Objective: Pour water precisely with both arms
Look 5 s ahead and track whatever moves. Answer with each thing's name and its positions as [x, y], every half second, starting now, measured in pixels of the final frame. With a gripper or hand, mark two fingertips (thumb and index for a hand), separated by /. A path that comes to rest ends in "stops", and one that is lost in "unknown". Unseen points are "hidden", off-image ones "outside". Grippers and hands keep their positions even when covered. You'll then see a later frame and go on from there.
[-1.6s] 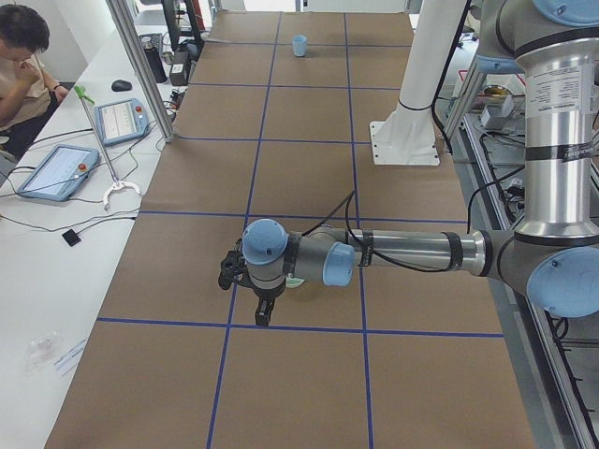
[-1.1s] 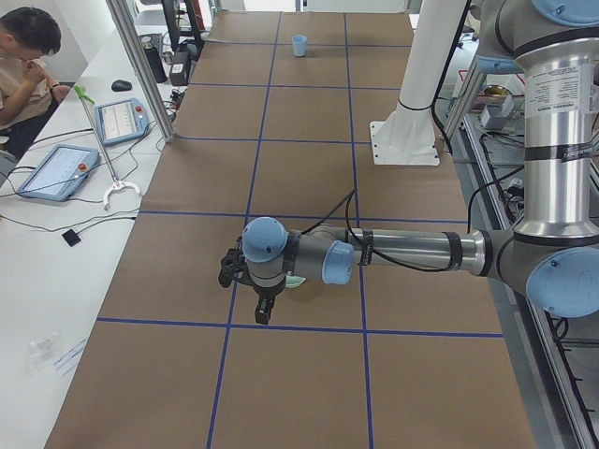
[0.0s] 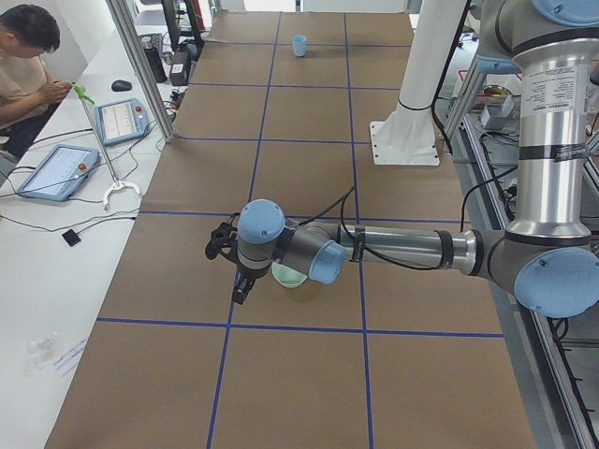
light green bowl: [289, 273] [289, 273] [289, 273] [289, 273] [289, 265] [289, 258] [284, 238] [273, 195] [279, 170] [286, 145] [289, 133]
hand on the left: [66, 84]/[72, 85] [53, 77]/[59, 75] [40, 70]/[46, 65] [27, 63]/[33, 55] [26, 62]/[33, 54] [26, 62]/[33, 54] [27, 61]/[36, 54] [30, 58]/[41, 51] [19, 47]/[26, 37] [8, 37]/[12, 24] [2, 35]/[5, 22]
hand on the right: [64, 85]/[69, 89] [62, 88]/[68, 92] [61, 91]/[66, 96] [60, 94]/[65, 99] stops
robot's left gripper: [242, 296]/[258, 268] [230, 279]/[250, 253] [250, 285]/[262, 258] [268, 293]/[276, 267] [277, 292]/[285, 270] [283, 279]/[284, 277] [282, 249]/[282, 249] [267, 199]/[267, 199] [279, 152]/[279, 151] [287, 138]/[288, 137] [285, 144]/[285, 143]

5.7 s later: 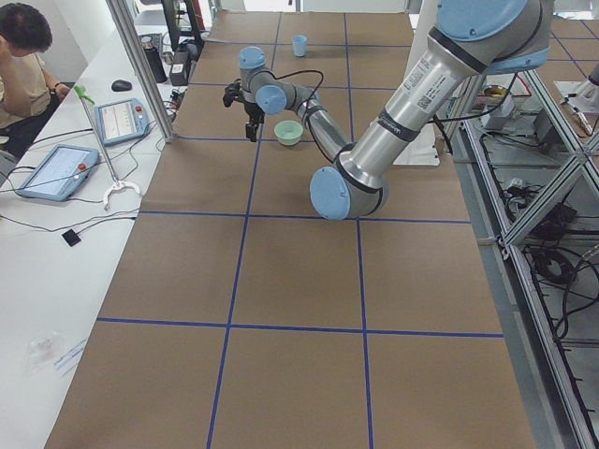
robot's left gripper: [252, 144]/[260, 127] [218, 194]/[235, 177] [210, 265]/[229, 242] [218, 289]/[235, 261] [223, 293]/[240, 264] [224, 292]/[240, 264] [224, 291]/[240, 263] [224, 291]/[241, 263] stops
robot's right gripper: [291, 13]/[290, 7] [289, 19]/[291, 13] [288, 28]/[293, 21] [295, 36]/[302, 28] [298, 44]/[307, 36] [298, 50]/[308, 42] [299, 52]/[309, 45] [298, 53]/[308, 46] [297, 56]/[307, 48] [297, 55]/[306, 47] [295, 50]/[302, 45]

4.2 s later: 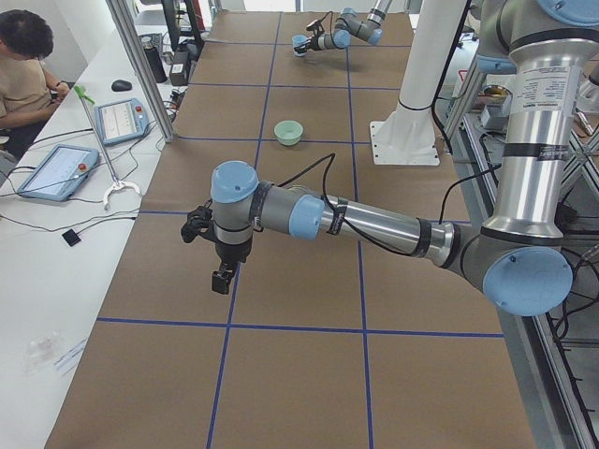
light blue cup: [299, 45] [295, 41] [291, 37] [287, 38] [282, 48] [277, 58] [279, 70] [287, 83] [287, 97] [290, 102] [292, 104]
robot's left gripper: [225, 291]/[241, 263] [225, 292]/[241, 263] [236, 295]/[249, 265] [255, 309]/[262, 277] [259, 314]/[267, 281] [259, 314]/[267, 282] [259, 315]/[267, 282] [262, 317]/[269, 284] [265, 320]/[271, 287] [266, 322]/[272, 289] [267, 324]/[272, 291]
robot's right gripper: [297, 55]/[307, 48] [297, 54]/[304, 48] [292, 48]/[299, 42] [281, 49]/[287, 42] [269, 60]/[272, 52] [273, 71]/[271, 62] [286, 85]/[277, 78] [293, 95]/[282, 91] [292, 109]/[281, 104] [298, 116]/[287, 109] [302, 114]/[290, 107]

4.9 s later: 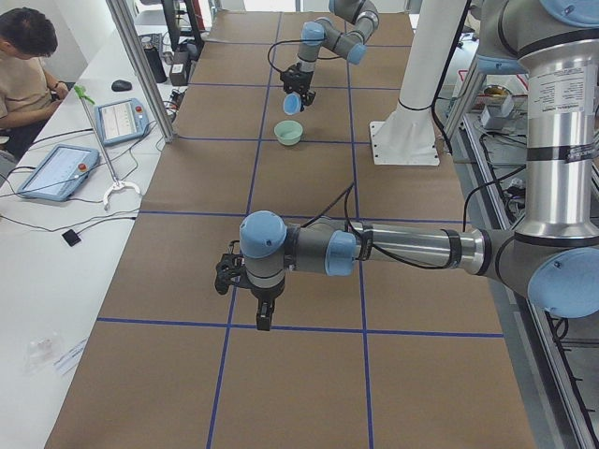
light blue cup: [292, 104] [294, 104] [296, 105] [298, 106] [299, 104] [301, 103] [295, 94] [288, 83] [281, 72] [278, 62] [276, 54]
robot's right gripper: [301, 115]/[289, 107] [304, 116]/[292, 108] [305, 117]/[294, 108] [307, 113]/[295, 104] [308, 111]/[297, 101] [309, 110]/[297, 100] [300, 109]/[289, 98] [293, 100]/[283, 89] [288, 87]/[282, 76] [278, 76]/[276, 66] [275, 67]/[277, 57]

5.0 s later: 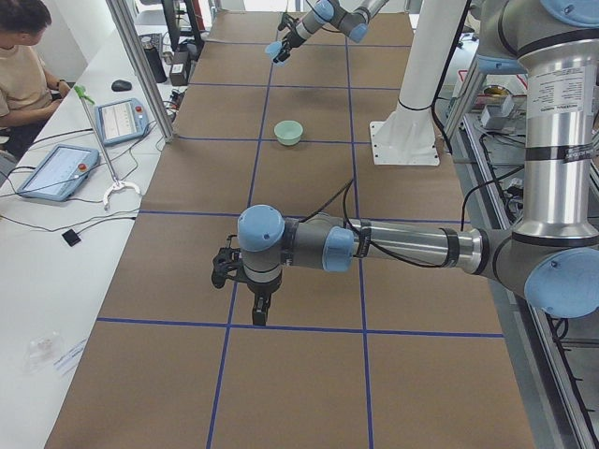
light blue cup: [276, 53] [279, 58] [282, 62] [285, 66] stops
robot's left gripper: [262, 319]/[269, 286] [262, 318]/[269, 285] [262, 319]/[269, 285] [262, 319]/[269, 285] [262, 319]/[269, 286] [256, 309]/[263, 277] [239, 291]/[250, 259] [235, 264]/[249, 236] [237, 220]/[249, 195] [253, 184]/[259, 162] [273, 154]/[274, 136]
robot's right gripper: [275, 67]/[278, 57] [280, 70]/[284, 61] [282, 74]/[285, 66] [281, 74]/[286, 63] [280, 68]/[284, 58] [272, 60]/[275, 49] [269, 46]/[270, 36] [273, 28]/[271, 17] [280, 19]/[276, 9] [290, 22]/[286, 15] [296, 24]/[293, 16]

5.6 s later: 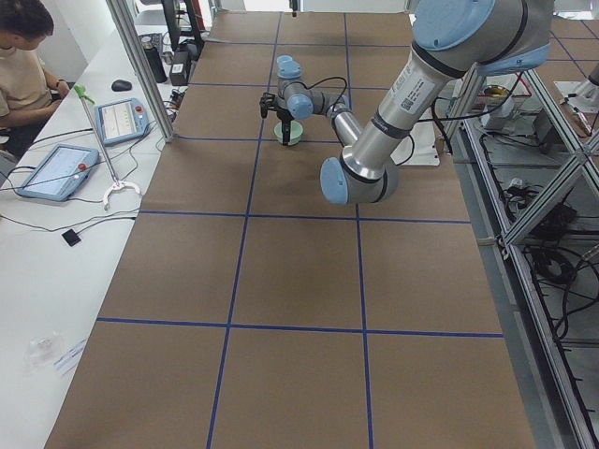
light green bowl: [288, 132] [288, 132] [287, 140] [286, 148] [284, 163] [278, 202] [271, 240] [267, 266] [265, 277] stops
robot's left gripper: [285, 145]/[284, 130] [289, 147]/[289, 137] [290, 141]/[290, 141] [286, 139]/[286, 139] [279, 175]/[279, 174] [271, 218]/[271, 218] [259, 260]/[260, 259] [257, 278]/[258, 276] [250, 285]/[259, 273] [221, 294]/[238, 269] [210, 309]/[227, 280]

